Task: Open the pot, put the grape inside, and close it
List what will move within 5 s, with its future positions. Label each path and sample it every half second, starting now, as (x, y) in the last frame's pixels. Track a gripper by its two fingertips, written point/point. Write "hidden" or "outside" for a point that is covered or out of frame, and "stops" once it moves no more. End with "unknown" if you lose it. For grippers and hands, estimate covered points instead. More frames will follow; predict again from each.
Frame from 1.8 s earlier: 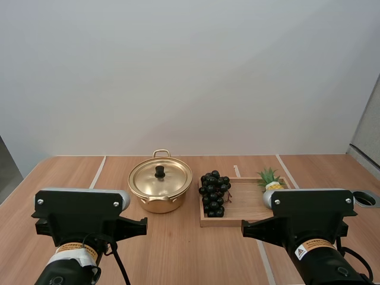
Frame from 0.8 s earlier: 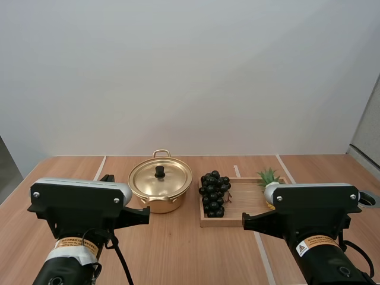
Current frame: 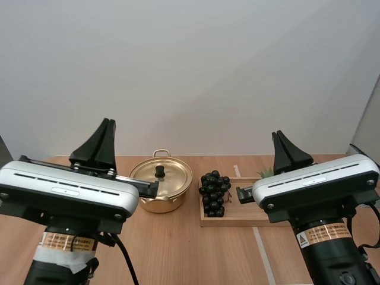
robot's left gripper: (109, 124)/(110, 124) (11, 11)/(11, 11) outside outside outside outside (111, 71)/(111, 71) (113, 83)/(113, 83) (108, 82)/(117, 83) (96, 84)/(129, 88) (117, 133)/(146, 136)
robot's right gripper: (279, 135)/(279, 135) (335, 15)/(335, 15) outside outside outside (271, 29)/(271, 29) (249, 82)/(249, 82) (246, 99)/(247, 99) (241, 104)/(250, 104) (230, 105)/(261, 103) (227, 104)/(257, 103)

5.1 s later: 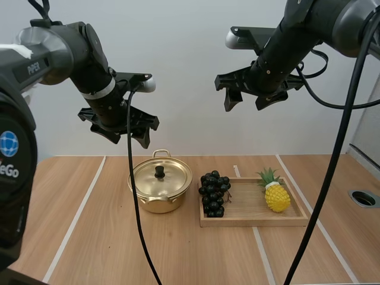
gold pot lid with black knob: (160, 177) (160, 177) (160, 177) (160, 177) (160, 177) (160, 177) (160, 177) (157, 155) (152, 118) (147, 82) hidden
robot's left gripper: (119, 138)/(147, 142) (134, 146)/(160, 149) (135, 145)/(160, 148) (141, 142)/(165, 145) (144, 156)/(167, 157) (155, 166)/(177, 170) (146, 165)/(168, 171) (153, 169)/(166, 172) (155, 163)/(164, 165) (141, 66)/(151, 69) outside
robot's right gripper: (227, 104)/(257, 103) (227, 104)/(257, 103) (226, 129)/(256, 129) (226, 130)/(256, 130) (226, 130)/(256, 130) (226, 130)/(256, 130) (226, 130)/(256, 130) (226, 130)/(256, 130) (226, 129)/(257, 129) (226, 129)/(257, 129) (217, 126)/(246, 129)

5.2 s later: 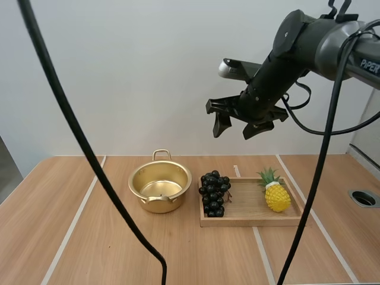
bunch of dark grapes: (214, 193) (214, 193) (214, 193) (214, 193) (214, 193) (214, 190) (213, 174) (212, 158) (200, 152) (181, 154) (166, 164)
robot's right gripper: (215, 130)/(244, 133) (213, 148)/(241, 150) (207, 185)/(232, 178) (206, 185)/(230, 179) (202, 189)/(226, 184) (203, 193)/(222, 188) (207, 192)/(219, 189) (209, 151)/(215, 150) (207, 134)/(210, 133) (181, 138)/(184, 137) (161, 146)/(164, 145)

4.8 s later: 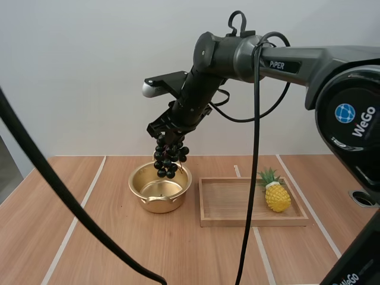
bunch of dark grapes: (170, 155) (160, 178) (159, 186) (160, 188) (160, 188) (161, 187) stops
robot's right gripper: (167, 140)/(170, 139) (157, 165)/(159, 164) (159, 183)/(161, 182) (161, 191)/(163, 190) (158, 193)/(165, 189) (153, 195)/(171, 183) (145, 163)/(165, 151) (144, 107)/(167, 93) (193, 60)/(223, 45) outside outside

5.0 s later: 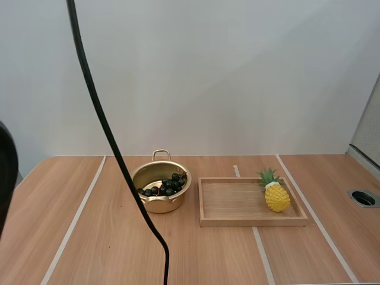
gold pot lid with black knob: hidden hidden hidden (154, 127) (159, 147) (162, 163) (161, 172) (160, 175) stops
robot's left gripper: outside outside (140, 71)/(152, 72) (149, 117)/(160, 118) (156, 139)/(166, 141) (158, 155)/(167, 157) (156, 165)/(165, 167) (155, 171)/(163, 173) (153, 171)/(164, 173) (144, 151)/(167, 158) (132, 23)/(150, 29)

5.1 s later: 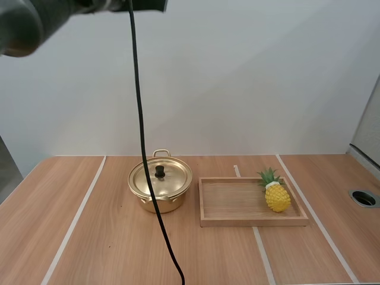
robot's left gripper: outside outside outside outside outside (68, 80)/(69, 80) (113, 163)/(113, 163) (130, 196)/(130, 196) (130, 196)/(130, 196) (119, 201)/(119, 201) (116, 202)/(116, 202)
robot's right gripper: outside outside outside outside (344, 6)/(344, 6) (297, 95)/(297, 95) (275, 182)/(275, 182) (274, 196)/(274, 196) (273, 197)/(273, 197) (273, 212)/(273, 212) (275, 211)/(275, 211)

